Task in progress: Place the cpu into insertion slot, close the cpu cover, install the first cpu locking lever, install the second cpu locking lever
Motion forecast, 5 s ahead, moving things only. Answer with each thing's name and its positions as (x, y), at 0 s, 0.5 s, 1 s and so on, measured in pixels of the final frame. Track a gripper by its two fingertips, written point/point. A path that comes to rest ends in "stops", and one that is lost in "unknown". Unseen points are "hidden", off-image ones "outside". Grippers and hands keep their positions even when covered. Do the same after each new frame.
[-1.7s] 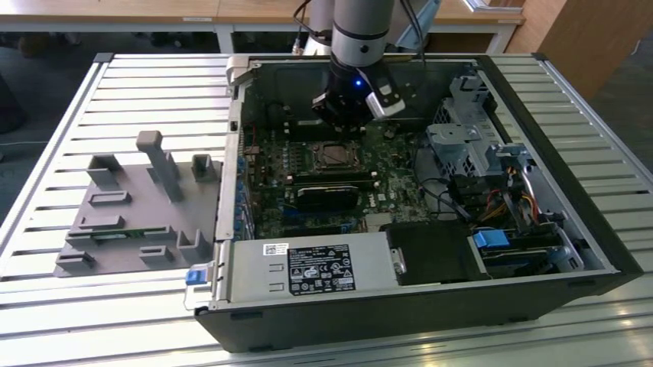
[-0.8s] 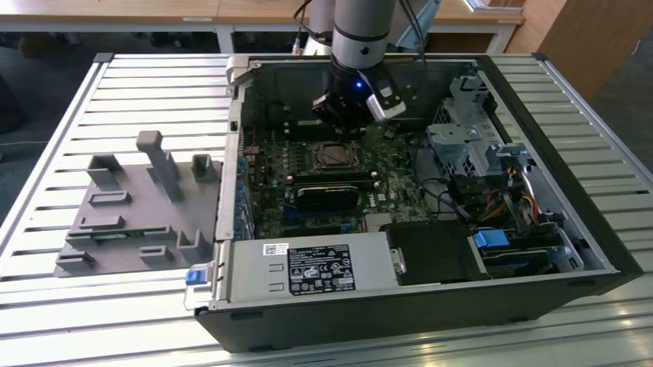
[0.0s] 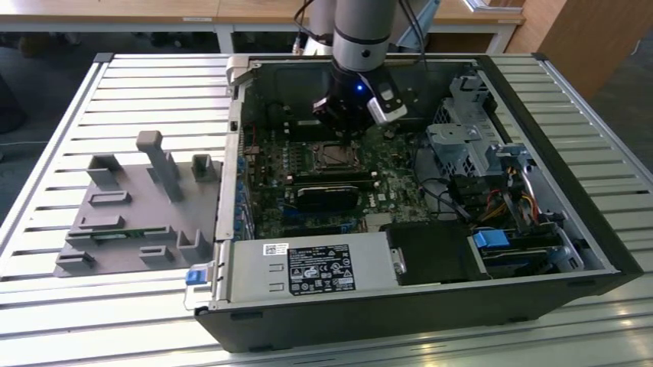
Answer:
gripper: (343, 150)/(343, 150) (344, 153)/(344, 153) (344, 155)/(344, 155) (345, 151)/(345, 151) (345, 147)/(345, 148) (346, 150)/(346, 150) (347, 155)/(347, 155) (348, 158)/(348, 158) (348, 160)/(348, 160) (349, 163)/(349, 163) (349, 165)/(349, 165)

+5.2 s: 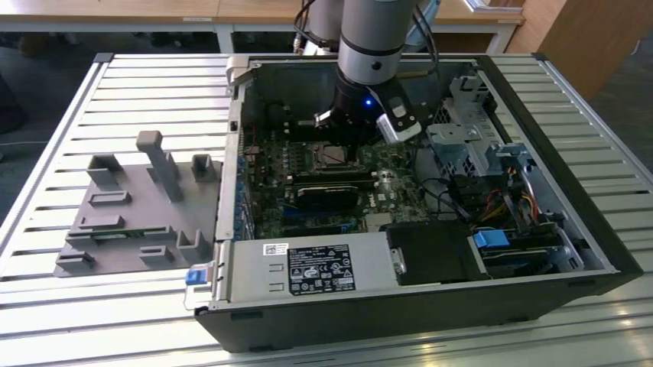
gripper: (349, 166)/(349, 166) (344, 166)/(344, 166) (343, 167)/(343, 167) (342, 167)/(342, 167) (340, 168)/(340, 168) (336, 169)/(336, 169) (334, 170)/(334, 170) (333, 172)/(333, 172) (332, 173)/(332, 173) (329, 173)/(329, 173) (326, 173)/(326, 173)

